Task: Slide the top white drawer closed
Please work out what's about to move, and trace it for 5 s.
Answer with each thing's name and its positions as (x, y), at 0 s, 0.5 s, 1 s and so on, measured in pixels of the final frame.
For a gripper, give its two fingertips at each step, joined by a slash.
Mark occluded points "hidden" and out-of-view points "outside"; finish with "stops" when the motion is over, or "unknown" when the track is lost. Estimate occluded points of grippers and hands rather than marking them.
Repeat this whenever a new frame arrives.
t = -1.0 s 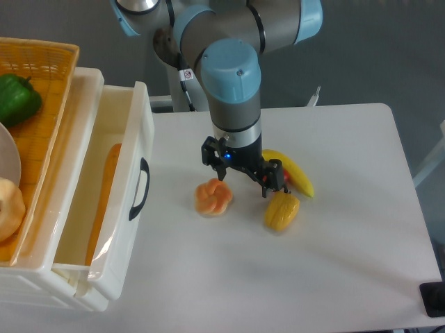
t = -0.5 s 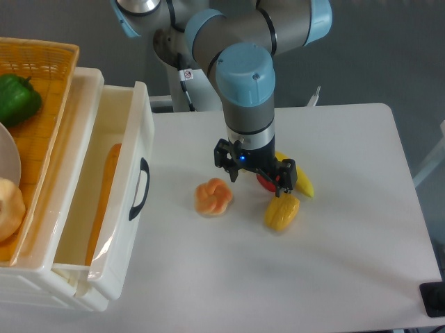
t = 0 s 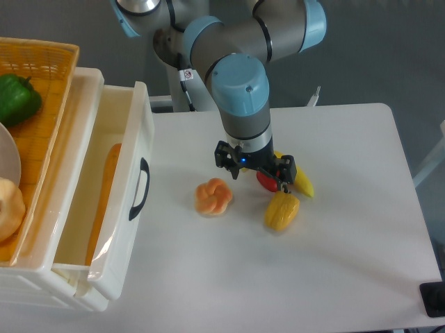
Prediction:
white drawer with black handle: (111, 187) (111, 187) (111, 187) (111, 187) (111, 187) (110, 187) (105, 186) (101, 185) (96, 184) stops
gripper: (279, 186)/(238, 176) (273, 185)/(233, 181) (242, 200)/(202, 195) (227, 206)/(187, 201) (216, 209)/(176, 203) (208, 209)/(167, 203) (199, 209)/(159, 203) (192, 209)/(151, 202) (183, 211)/(143, 202) (182, 210)/(142, 202) (179, 211)/(138, 203)

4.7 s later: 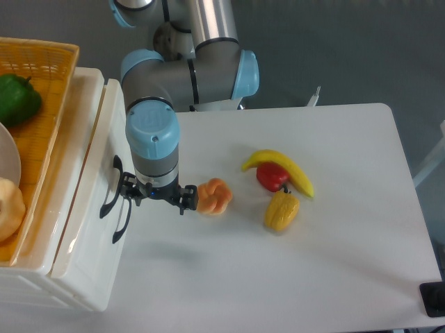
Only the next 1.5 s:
gripper: (182, 210)/(141, 202) (178, 211)/(138, 202) (187, 213)/(146, 205) (269, 210)/(230, 194)

